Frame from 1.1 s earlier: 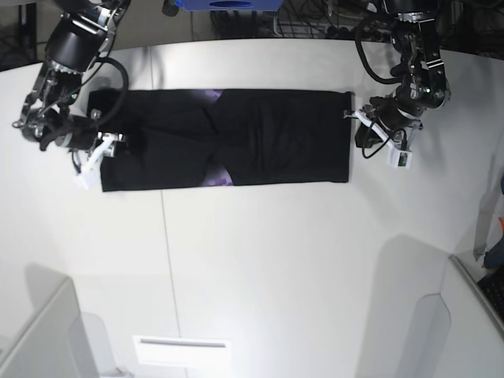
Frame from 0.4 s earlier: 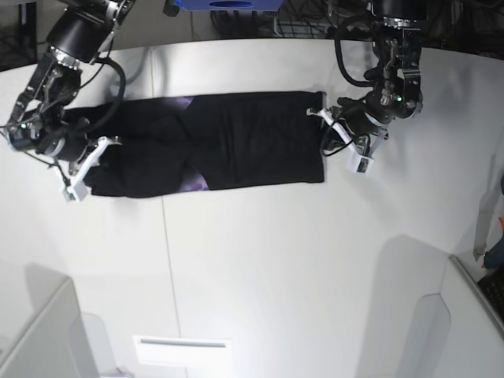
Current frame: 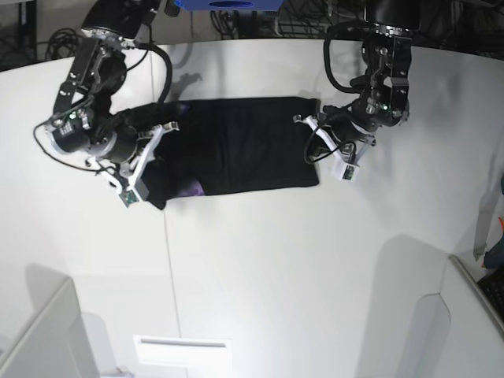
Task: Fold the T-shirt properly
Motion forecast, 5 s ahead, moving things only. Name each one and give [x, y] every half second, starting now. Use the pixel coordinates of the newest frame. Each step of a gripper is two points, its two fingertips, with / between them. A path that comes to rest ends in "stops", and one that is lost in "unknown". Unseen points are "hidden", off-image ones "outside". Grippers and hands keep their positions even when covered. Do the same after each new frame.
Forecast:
black T-shirt with orange and purple print: [224, 147] [254, 146] [261, 146] [265, 144] [266, 144] [268, 143] [271, 142] [275, 139] [278, 137] [278, 137] [274, 138]
robot's left gripper: [307, 149]/[307, 149] [306, 147]/[306, 147] [307, 146]/[307, 146] [312, 142]/[311, 142] [340, 128]/[340, 128] [410, 102]/[410, 102] [431, 100]/[431, 100] [430, 99]/[430, 99] [351, 100]/[344, 97] [356, 130]/[327, 127] [307, 137]/[300, 137]
robot's right gripper: [161, 166]/[158, 167] [249, 168]/[245, 169] [273, 162]/[270, 163] [287, 154]/[284, 155] [286, 156]/[283, 157] [302, 156]/[279, 160] [338, 140]/[317, 150] [338, 155]/[316, 168] [196, 172]/[196, 172] [160, 165]/[160, 165] [156, 164]/[155, 164]

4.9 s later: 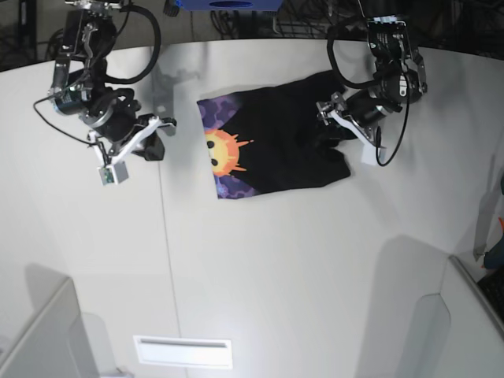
black T-shirt with orange and purple print: [276, 138] [264, 140] [274, 122] [277, 135] [275, 134] [271, 126] [273, 130] [276, 134] stops
robot's left gripper: [318, 140]/[300, 141] [293, 148]/[288, 147] [292, 153]/[290, 145] [273, 169]/[274, 161] [271, 166]/[273, 159] [271, 165]/[272, 157] [269, 168]/[271, 158] [268, 201]/[272, 166] [335, 219]/[335, 219] [368, 84]/[368, 84] outside
robot's right gripper: [157, 164]/[157, 164] [136, 164]/[136, 164] [117, 160]/[117, 160] [119, 151]/[119, 151] [119, 151]/[119, 151] [119, 152]/[119, 151] [119, 152]/[119, 152] [121, 148]/[121, 148] [104, 133]/[104, 133] [94, 43]/[94, 43] outside

